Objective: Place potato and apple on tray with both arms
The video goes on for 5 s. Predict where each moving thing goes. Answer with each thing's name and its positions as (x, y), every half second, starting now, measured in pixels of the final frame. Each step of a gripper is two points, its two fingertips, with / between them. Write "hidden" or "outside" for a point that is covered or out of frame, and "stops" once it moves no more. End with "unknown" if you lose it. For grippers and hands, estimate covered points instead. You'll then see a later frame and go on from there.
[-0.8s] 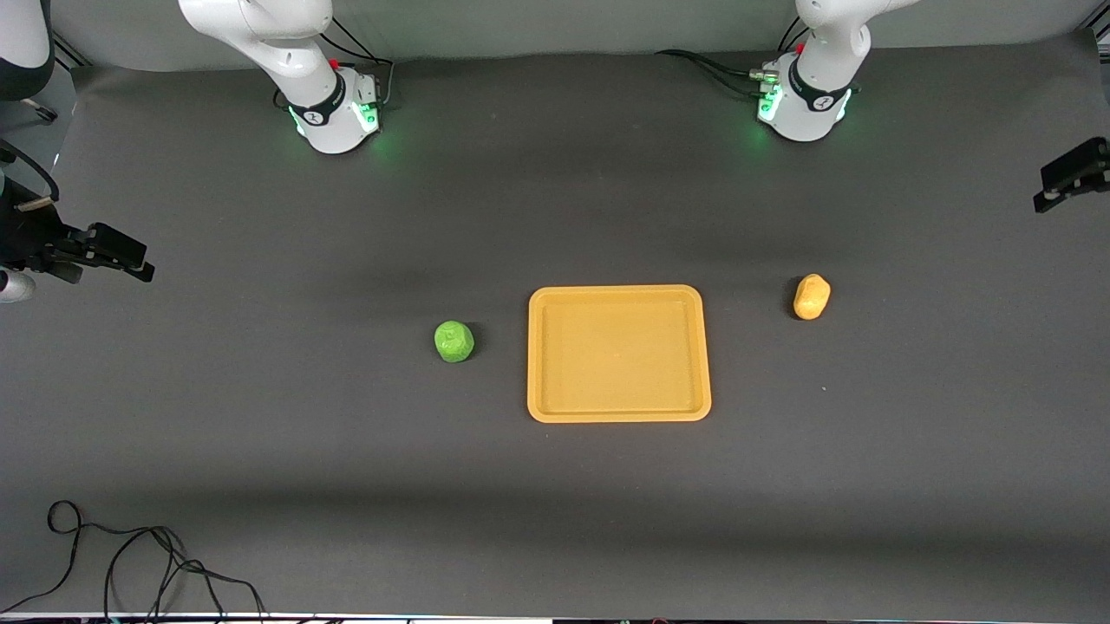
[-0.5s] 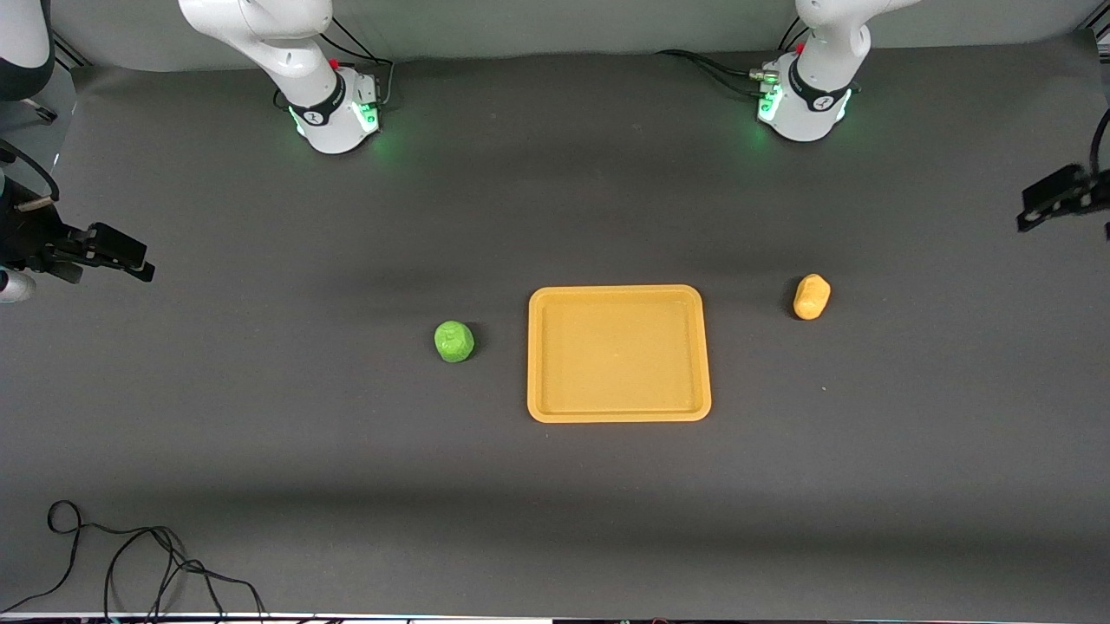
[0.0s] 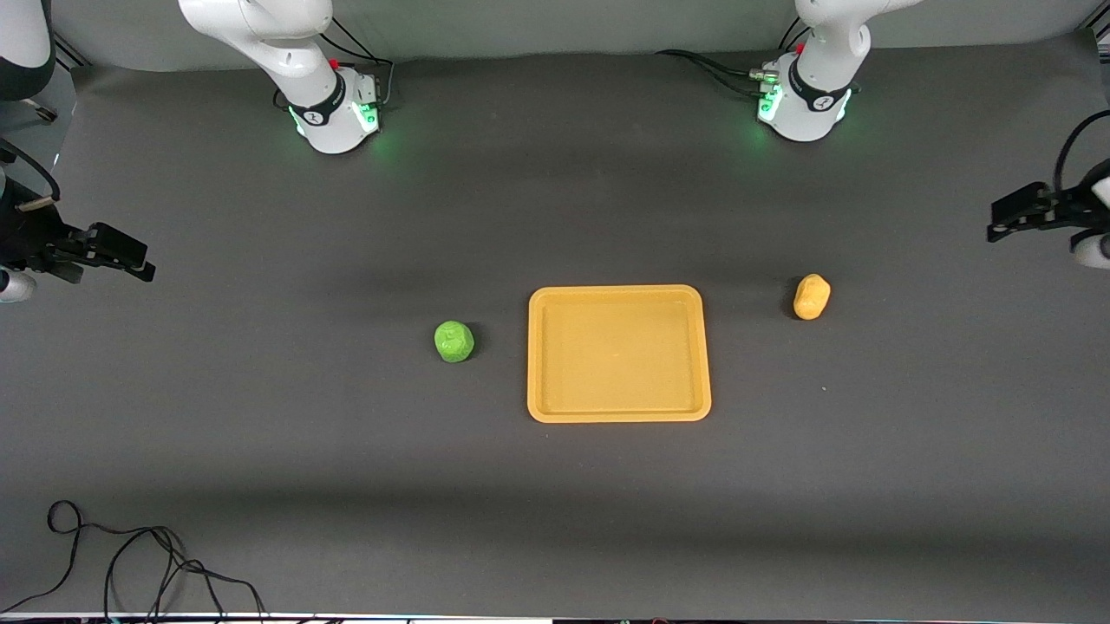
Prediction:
green apple: (454, 341) (454, 341) (454, 341) (454, 341) (454, 341) (454, 341) (454, 341) (454, 341) (453, 344) (437, 347) (458, 310)
yellow potato: (812, 296) (812, 296) hidden hidden hidden (756, 300) hidden (668, 343) (659, 342) (648, 341) (650, 340)
robot's left gripper: (992, 236)/(1070, 246) (907, 258)/(967, 270) (846, 274)/(895, 288) (787, 279)/(827, 296) (785, 293)/(810, 304) (729, 309)/(757, 314) (663, 319)/(690, 323) (663, 330)/(691, 334) (663, 338)/(710, 342) (749, 314)/(804, 318) (855, 293)/(922, 300)
robot's right gripper: (84, 277)/(150, 275) (84, 277)/(150, 275) (85, 277)/(151, 275) (130, 274)/(197, 269) (280, 249)/(346, 247) (356, 265)/(419, 263) (407, 320)/(459, 318) (428, 344)/(473, 342) (435, 348)/(469, 346) (422, 354)/(454, 353) (391, 312)/(432, 311)

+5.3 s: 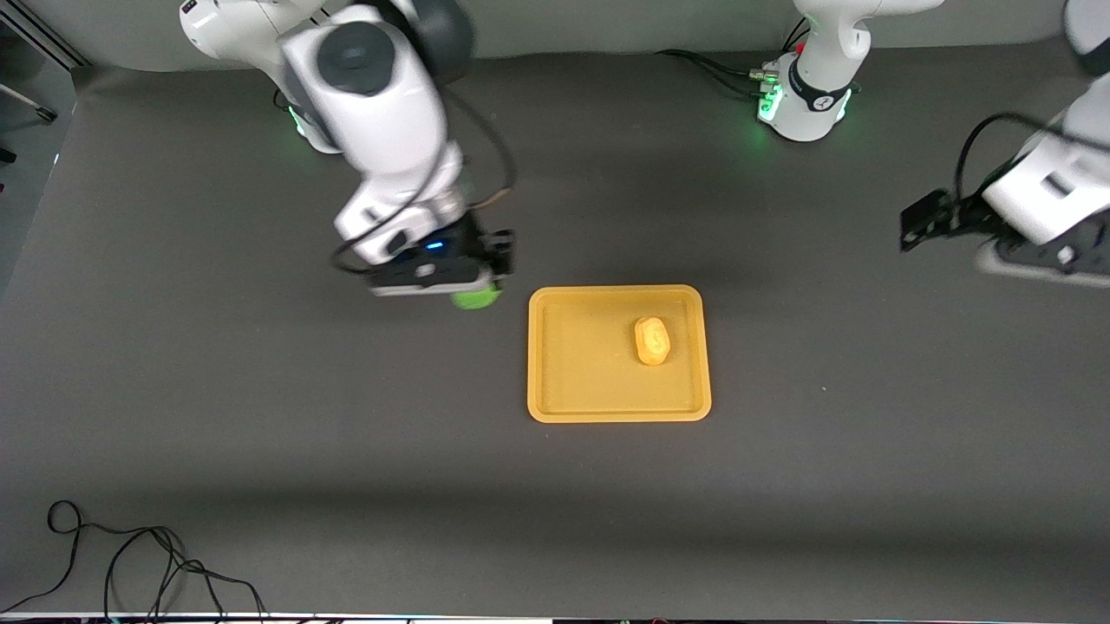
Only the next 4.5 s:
green apple: (475, 286) (584, 275) (594, 330) (583, 348) stops
robot's left gripper: (904, 247)/(977, 256) (950, 215)/(1027, 225) (956, 229)/(1032, 241) (977, 221)/(1057, 236) (983, 216)/(1061, 234) (984, 208)/(1062, 226) (983, 207)/(1061, 226) (983, 207)/(1061, 226) (994, 211)/(1071, 228) (1005, 224)/(1087, 243)
robot's right gripper: (450, 288)/(492, 286) (570, 274)/(609, 275) (578, 332)/(612, 334) (561, 355)/(592, 357) (557, 352)/(599, 354) (549, 332)/(602, 336) (432, 277)/(499, 284) (208, 275)/(278, 280) (81, 281)/(147, 283) (68, 279)/(135, 281)

